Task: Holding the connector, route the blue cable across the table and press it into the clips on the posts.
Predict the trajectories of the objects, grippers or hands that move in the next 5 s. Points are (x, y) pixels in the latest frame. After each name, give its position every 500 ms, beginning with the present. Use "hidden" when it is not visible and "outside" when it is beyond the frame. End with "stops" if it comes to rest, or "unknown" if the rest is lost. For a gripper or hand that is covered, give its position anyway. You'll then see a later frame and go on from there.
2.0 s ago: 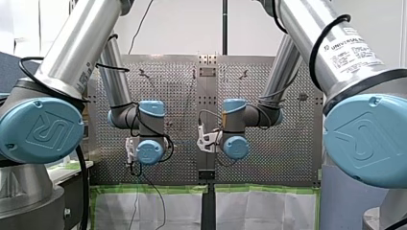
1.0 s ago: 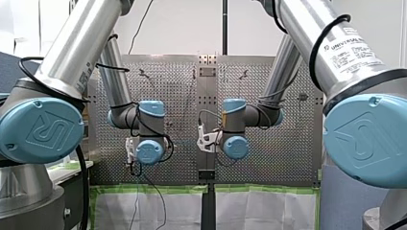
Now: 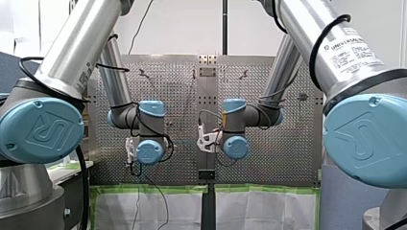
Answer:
blue cable: (141, 170) (141, 170) (141, 170) (141, 170) (141, 170) (141, 170) (141, 171) (140, 172) (138, 171) (139, 166) (141, 158)
robot's left gripper: (166, 139) (166, 139) (166, 139) (166, 139) (166, 139) (166, 139) (166, 139) (164, 139) (150, 140) (149, 136) (144, 116)
robot's right gripper: (217, 137) (217, 137) (217, 137) (217, 137) (217, 137) (217, 137) (215, 156) (216, 160) (216, 161) (213, 150) (202, 119)

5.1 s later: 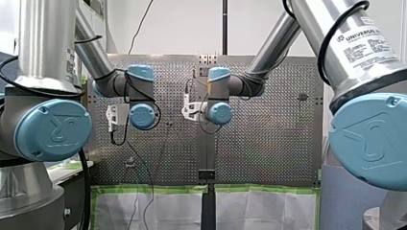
blue cable: (141, 156) (139, 148) (136, 142) (132, 136) (128, 130) (128, 128) (127, 126) (124, 128) (120, 130) stops
robot's left gripper: (145, 111) (140, 97) (138, 86) (132, 77) (131, 71) (130, 69) (129, 68) (127, 71) (125, 72) (125, 71) (125, 75)
robot's right gripper: (200, 112) (190, 75) (184, 77) (183, 81) (179, 82) (177, 69) (174, 68) (173, 80) (171, 76) (174, 72) (177, 71)

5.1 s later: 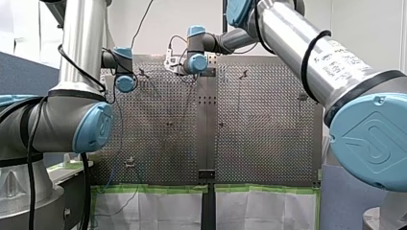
blue cable: (121, 132) (122, 132) (127, 130) (133, 128) (133, 126) (131, 124) (134, 124) (133, 126) (133, 127) (131, 129) (131, 133)
robot's left gripper: (125, 75) (122, 79) (124, 81) (129, 84) (133, 71) (143, 72) (148, 72) (153, 71) (156, 78) (154, 78) (151, 87)
robot's right gripper: (177, 71) (177, 72) (179, 73) (179, 74) (180, 75) (181, 75) (181, 76) stops

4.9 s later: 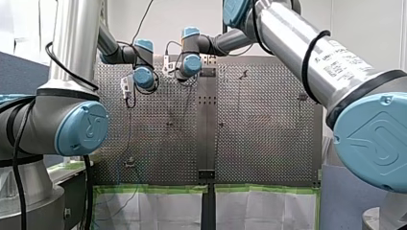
blue cable: (130, 131) (132, 138) (132, 144) (127, 146) (122, 144) (120, 142) (120, 140) (121, 138) (123, 136) stops
robot's left gripper: (151, 84) (150, 96) (153, 104) (152, 112) (150, 118) (152, 124) (154, 127) (156, 125) (158, 125) (154, 124) (154, 124)
robot's right gripper: (180, 77) (180, 89) (183, 102) (183, 116) (183, 117) (185, 126) (188, 125) (191, 124) (196, 121) (200, 121) (203, 121)

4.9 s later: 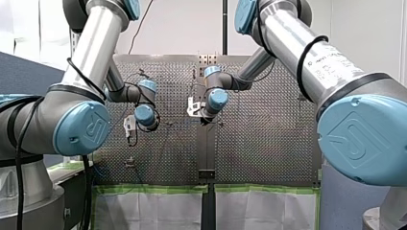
blue cable: (125, 135) (125, 135) (125, 134) (126, 131) (127, 130) (127, 130) (127, 130) (127, 130) (128, 127) (132, 122) (135, 119)
robot's left gripper: (154, 124) (152, 123) (159, 111) (169, 115) (177, 118) (182, 117) (184, 124) (185, 123) (186, 118) (182, 100) (179, 77)
robot's right gripper: (203, 121) (204, 121) (204, 120) (206, 117) (207, 117) (208, 117) (208, 117) (209, 117) (211, 107) (211, 82) (210, 71)

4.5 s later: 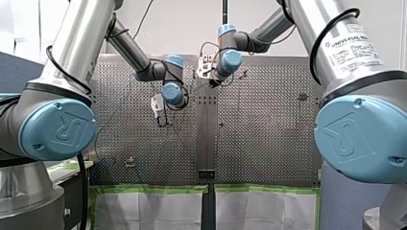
blue cable: (132, 122) (135, 119) (139, 116) (142, 115) (144, 115) (146, 114) (146, 114) (146, 114) (147, 114) stops
robot's left gripper: (182, 100) (179, 77) (179, 73) (183, 78) (182, 76) (182, 77) (183, 81) (183, 82) (186, 73) (198, 58) (206, 64)
robot's right gripper: (211, 82) (210, 71) (213, 71) (217, 70) (223, 69) (225, 74) (226, 74) (228, 69) (232, 70) stops

